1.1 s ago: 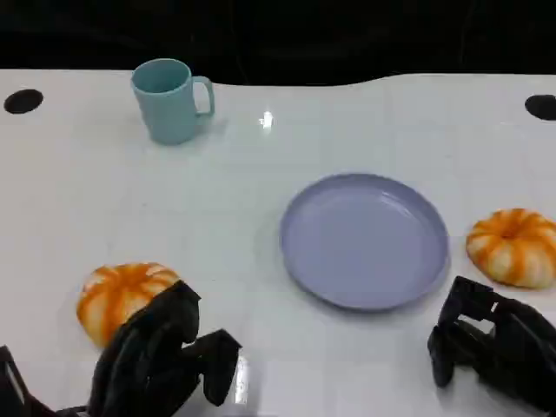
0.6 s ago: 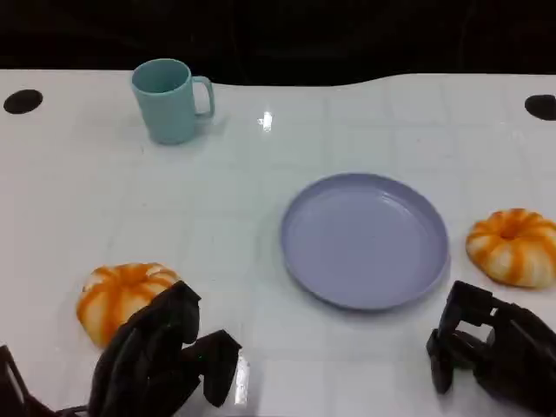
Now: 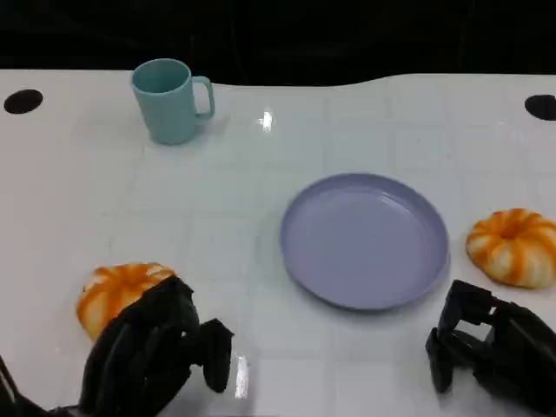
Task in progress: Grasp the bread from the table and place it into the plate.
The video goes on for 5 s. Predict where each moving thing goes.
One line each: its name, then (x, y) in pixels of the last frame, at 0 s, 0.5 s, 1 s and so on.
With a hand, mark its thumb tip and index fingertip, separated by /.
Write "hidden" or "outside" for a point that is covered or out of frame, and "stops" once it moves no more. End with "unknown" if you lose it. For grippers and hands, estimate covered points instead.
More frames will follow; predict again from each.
orange striped bread roll: (129, 306) (129, 306) (129, 306) (129, 305) (129, 305) (132, 302) (140, 282) (152, 235) (217, 208) (292, 203) (338, 207)
left black robot hand: (218, 389)/(191, 334) (233, 351)/(249, 281) (185, 361)/(208, 264) (167, 357)/(191, 268) (149, 353)/(173, 272) (136, 346)/(161, 274) (141, 318)/(161, 261) (154, 274)/(163, 224) (218, 248)/(225, 195) (287, 242)/(300, 189) (327, 245)/(345, 194)
right black robot hand: (441, 390)/(441, 335) (440, 390)/(441, 335) (439, 388)/(440, 334) (437, 387)/(438, 333) (434, 385)/(436, 331) (433, 384)/(435, 330) (433, 383)/(435, 330) (433, 380)/(434, 327) (436, 378)/(436, 325) (438, 381)/(435, 327) (439, 382)/(435, 328)

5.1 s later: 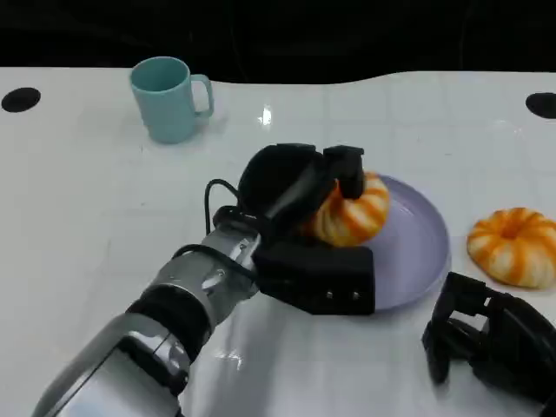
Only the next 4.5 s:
orange striped bread roll: (346, 208) (366, 228) (370, 243) stops
left black robot hand: (334, 246)/(353, 195) (345, 244)/(379, 193) (341, 237)/(374, 160) (324, 230)/(362, 149) (313, 241)/(341, 183) (266, 325)/(252, 276) (235, 390)/(208, 332) (223, 405)/(196, 341) (218, 402)/(191, 338) (215, 400)/(189, 336)

